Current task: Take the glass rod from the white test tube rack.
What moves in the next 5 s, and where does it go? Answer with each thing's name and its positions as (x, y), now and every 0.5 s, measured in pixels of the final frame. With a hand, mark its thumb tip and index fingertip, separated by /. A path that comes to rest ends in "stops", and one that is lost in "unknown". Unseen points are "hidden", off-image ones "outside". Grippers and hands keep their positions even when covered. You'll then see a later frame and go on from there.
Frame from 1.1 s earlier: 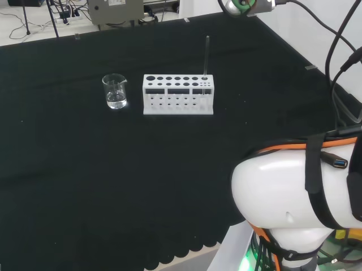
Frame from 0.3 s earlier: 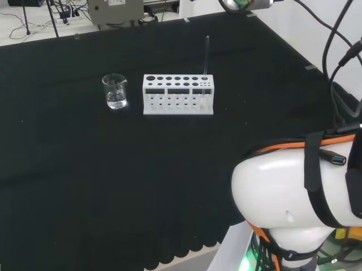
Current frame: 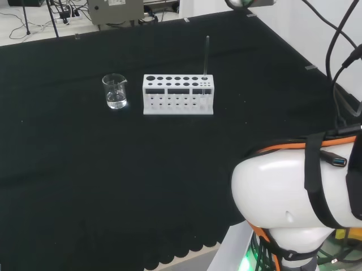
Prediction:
five-fingered robot hand: outside outside outside outside outside outside outside outside (204, 28)/(207, 9) (202, 37)/(205, 20) (201, 42)/(203, 26)

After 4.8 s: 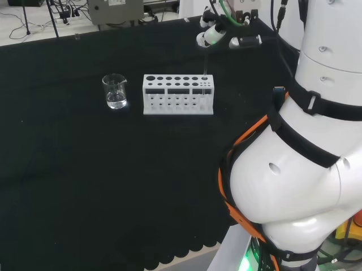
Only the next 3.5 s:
clear glass rod: (205, 72) (205, 72) (205, 72) (205, 72) (205, 72) (205, 71) (208, 59) (210, 40)
five-fingered robot hand: (201, 41)/(204, 24) (201, 44)/(203, 29) (201, 47)/(203, 33) (203, 47)/(203, 36) (204, 48)/(203, 38) (205, 46)/(203, 37) (210, 33)/(208, 22) (212, 14)/(210, 4)

